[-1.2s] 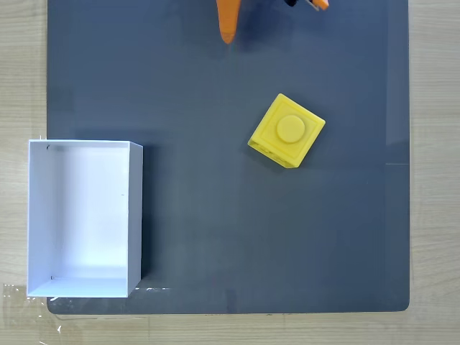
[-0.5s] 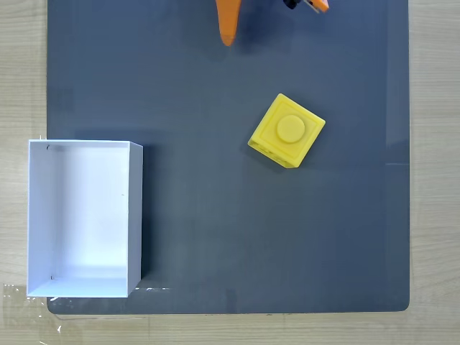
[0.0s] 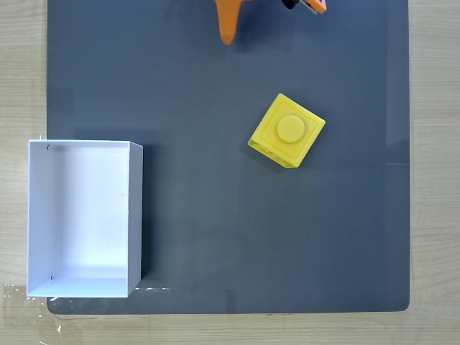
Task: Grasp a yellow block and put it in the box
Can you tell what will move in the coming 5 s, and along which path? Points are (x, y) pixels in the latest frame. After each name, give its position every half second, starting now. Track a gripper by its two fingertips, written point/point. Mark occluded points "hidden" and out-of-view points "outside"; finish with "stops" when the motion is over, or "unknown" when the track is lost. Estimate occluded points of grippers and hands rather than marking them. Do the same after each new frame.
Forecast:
yellow block: (287, 131) (287, 131) (287, 131) (287, 131) (284, 131) (268, 156) (235, 216) (75, 232) (74, 236) (73, 239) (72, 241)
gripper: (235, 42)/(235, 40) (240, 85)/(239, 82) (257, 96)/(214, 43) (271, 102)/(211, 54) (273, 124)/(233, 93) (279, 140)/(251, 120) (226, 203)/(204, 173) (89, 218)/(106, 186) (57, 210)/(78, 182) (80, 206)/(96, 169) (81, 205)/(104, 149)

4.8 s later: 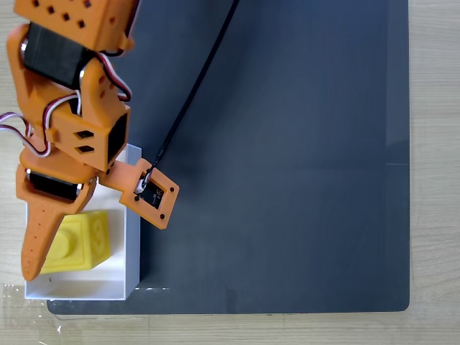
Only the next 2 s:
gripper: (81, 205)/(104, 150) (68, 216)/(95, 166) (197, 70)/(198, 67) (233, 41)/(233, 39) (233, 36)/(232, 34)

